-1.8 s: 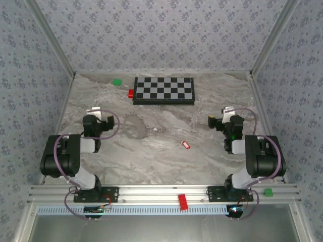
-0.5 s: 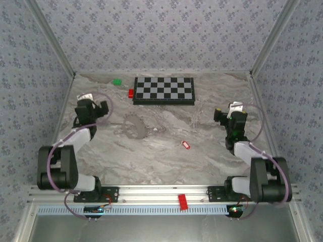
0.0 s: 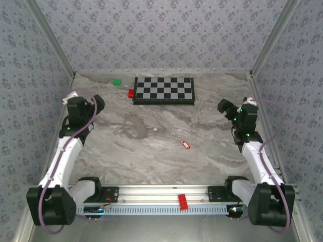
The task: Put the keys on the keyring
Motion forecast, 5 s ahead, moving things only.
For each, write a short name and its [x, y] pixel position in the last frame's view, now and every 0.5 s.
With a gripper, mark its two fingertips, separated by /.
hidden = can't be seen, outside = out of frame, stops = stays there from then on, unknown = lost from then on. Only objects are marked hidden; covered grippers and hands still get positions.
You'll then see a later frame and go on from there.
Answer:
grey metal keyring plate: [134, 127] [134, 127] [134, 127] [134, 127] hidden hidden hidden [142, 129] [151, 125] [155, 122] [156, 122]
robot's left gripper: [82, 110]/[97, 99] [109, 127]/[126, 122] [126, 132]/[140, 133] [137, 131]/[146, 134] [141, 135]/[147, 138] [143, 135]/[145, 136] [144, 133]/[144, 133] [144, 118]/[144, 118] [150, 114]/[150, 114] [151, 110]/[151, 110] [152, 111]/[152, 111]
robot's right gripper: [224, 102]/[238, 111] [188, 111]/[204, 112] [181, 117]/[196, 116] [181, 119]/[195, 118] [180, 119]/[195, 117] [180, 120]/[194, 118] [179, 120]/[193, 118] [174, 117]/[187, 113] [166, 117]/[173, 113] [162, 118]/[167, 115] [167, 111]/[172, 108]

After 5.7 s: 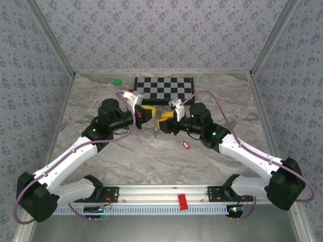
grey metal keyring plate: [157, 123] [158, 119] [158, 118] [160, 119] [161, 121] [160, 123] [160, 125] [160, 126] [162, 118] [162, 115] [162, 112]
robot's left gripper: [155, 109]/[155, 109] [153, 105]/[153, 105] [152, 105]/[152, 105] [152, 106]/[152, 106] [153, 109]/[153, 109] [154, 109]/[154, 109] [155, 110]/[155, 110] [156, 111]/[156, 111] [152, 102]/[155, 104] [154, 97]/[156, 98] [157, 97]/[159, 98]
robot's right gripper: [157, 122]/[162, 117] [162, 115]/[166, 112] [161, 106]/[164, 105] [156, 104]/[158, 103] [157, 105]/[158, 104] [159, 108]/[160, 106] [159, 111]/[160, 110] [158, 111]/[158, 111] [161, 105]/[161, 105] [164, 96]/[164, 96] [163, 97]/[163, 97]

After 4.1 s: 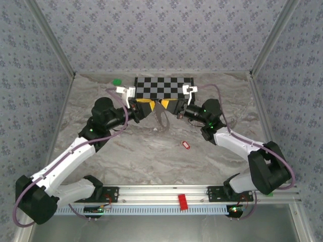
grey metal keyring plate: [162, 116] [162, 114] [162, 113] [162, 114] [162, 116] [160, 117] [161, 123] [162, 123] [163, 124] [163, 125] [158, 128]
robot's left gripper: [151, 101]/[154, 102] [155, 97]/[157, 98] [157, 98]/[159, 99] [158, 97]/[159, 98] [159, 98]/[159, 98] [158, 103]/[158, 103] [158, 109]/[158, 109] [158, 111]/[158, 111] stops
robot's right gripper: [162, 102]/[162, 102] [164, 96]/[164, 96] [163, 97]/[163, 97] [162, 98]/[162, 98] [163, 98]/[163, 98] [174, 104]/[176, 102] [168, 108]/[171, 104] [161, 115]/[162, 111] [163, 110]/[165, 107] [160, 116]/[160, 114] [161, 115]/[161, 115]

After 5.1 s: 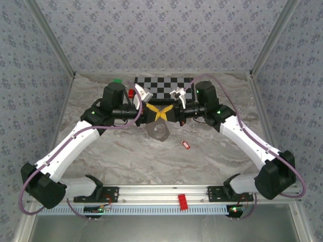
grey metal keyring plate: [157, 129] [159, 126] [160, 124] [162, 123] [165, 122] [166, 122] [164, 126] [164, 128] [162, 130] [160, 130] [166, 123]
robot's left gripper: [158, 112]/[160, 114] [156, 106]/[160, 109] [158, 106]/[162, 109] [159, 104]/[162, 106] [163, 104]/[164, 105] [161, 105]/[161, 105] [160, 108]/[160, 108] [160, 113]/[160, 113] [161, 113]/[161, 113] [161, 113]/[162, 114] [155, 102]/[159, 107]
robot's right gripper: [161, 115]/[161, 115] [164, 111]/[164, 111] [166, 106]/[166, 106] [165, 107]/[165, 107] [165, 107]/[165, 107] [170, 110]/[173, 105] [169, 112]/[172, 108] [163, 115]/[164, 111] [163, 116]/[163, 114] [163, 115]/[163, 115] [166, 108]/[166, 108]

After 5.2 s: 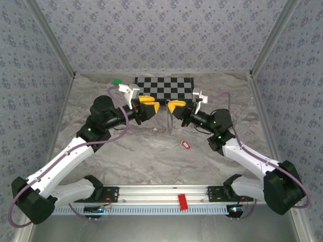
grey metal keyring plate: [170, 119] [164, 117] [163, 118] [162, 117] [162, 117] [164, 120] [164, 124] [165, 125] [165, 123] [167, 120] [166, 118]
robot's left gripper: [154, 99]/[158, 103] [156, 95]/[160, 99] [162, 98]/[164, 101] [165, 100]/[165, 100] [165, 101]/[165, 101] [161, 107]/[161, 107] [162, 109]/[162, 109] [162, 109]/[162, 109] [151, 99]/[156, 105] [153, 99]/[158, 103] [155, 100]/[159, 103]
robot's right gripper: [169, 104]/[169, 104] [168, 102]/[168, 102] [168, 101]/[168, 101] [168, 101]/[168, 101] [170, 102]/[172, 98] [175, 104]/[178, 100] [167, 108]/[168, 104] [164, 109]/[164, 109] [167, 107]/[167, 107] [167, 103]/[167, 103] [168, 102]/[168, 102]

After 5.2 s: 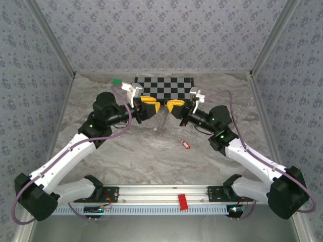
grey metal keyring plate: [163, 119] [173, 119] [185, 120] [195, 122] [204, 124] [209, 125] [208, 125] [193, 125] [181, 127] [177, 128] [179, 127]
key with red tag: [185, 145] [185, 145] [185, 145] [185, 145] [185, 145] [184, 144] hidden [152, 143] [151, 144] [150, 146] [149, 147]
robot's left gripper: [155, 100]/[159, 103] [152, 102]/[158, 106] [160, 120]/[167, 122] [175, 136]/[180, 140] [178, 140]/[183, 144] [180, 139]/[183, 143] [179, 139]/[179, 139] [159, 137]/[159, 137] [146, 147]/[146, 147] [142, 148]/[147, 150] [140, 146]/[146, 147]
robot's right gripper: [168, 103]/[168, 103] [178, 103]/[178, 103] [200, 108]/[200, 108] [212, 112]/[212, 112] [217, 112]/[217, 112] [217, 112]/[217, 112] [217, 112]/[217, 112] [204, 113]/[204, 113] [181, 113]/[181, 113] [183, 113]/[183, 113] [184, 114]/[184, 114]

